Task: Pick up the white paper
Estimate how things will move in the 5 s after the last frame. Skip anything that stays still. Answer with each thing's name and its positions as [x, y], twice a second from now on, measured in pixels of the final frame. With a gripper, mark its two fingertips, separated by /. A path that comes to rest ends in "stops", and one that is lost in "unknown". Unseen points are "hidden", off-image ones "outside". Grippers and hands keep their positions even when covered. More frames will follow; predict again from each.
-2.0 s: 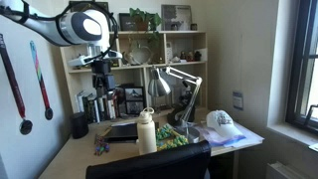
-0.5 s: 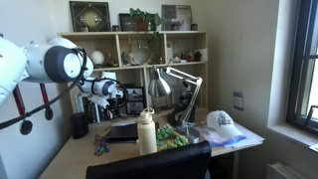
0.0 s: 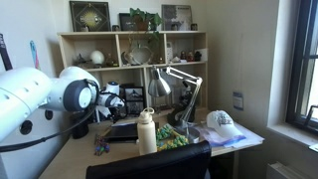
white paper: [123, 124] [123, 124] [123, 124] [123, 124] [123, 124] [123, 124] [123, 123] [122, 118] [120, 114] [115, 111] [110, 113]
gripper: [115, 123]/[108, 117] [111, 123]/[105, 116] [109, 123]/[104, 116] [111, 127]/[107, 120] [112, 128]/[108, 120] [111, 127]/[109, 122] [110, 126]/[110, 125] [110, 125]/[110, 125] [107, 118]/[107, 118] [104, 112]/[104, 112] [98, 114]/[98, 114]

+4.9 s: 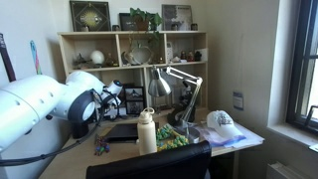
white paper: [112, 112] [105, 116] [97, 121] [85, 126] [83, 126] [85, 123] [85, 122] [74, 128] [55, 133] [51, 141] [48, 149]
gripper: [101, 113]/[101, 113] [94, 117]/[94, 116] [83, 120]/[83, 120] [69, 124]/[69, 124] [64, 127]/[64, 127] [74, 122]/[74, 122] [73, 123]/[73, 123] [62, 129]/[62, 129] [44, 134]/[44, 134] [40, 143]/[40, 143] [41, 147]/[41, 147]

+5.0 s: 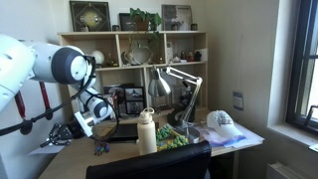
white paper: [48, 149] [51, 149] [56, 149] [59, 148] [60, 147] [58, 147] [57, 146] [57, 146] [57, 145] [57, 145] [58, 142]
gripper: [41, 147]/[41, 147] [45, 148]/[45, 148] [48, 148]/[48, 148] [50, 148]/[50, 148] [50, 145]/[50, 145] [47, 145]/[47, 145] stops

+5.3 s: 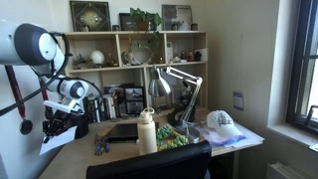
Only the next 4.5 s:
white paper: [58, 140] [59, 138] [61, 135] [64, 132] [71, 130] [74, 128] stops
gripper: [45, 143]/[45, 143] [43, 141]/[43, 141] [46, 140]/[46, 140] [47, 138]/[47, 138] [57, 137]/[57, 137] [61, 136]/[61, 136] stops

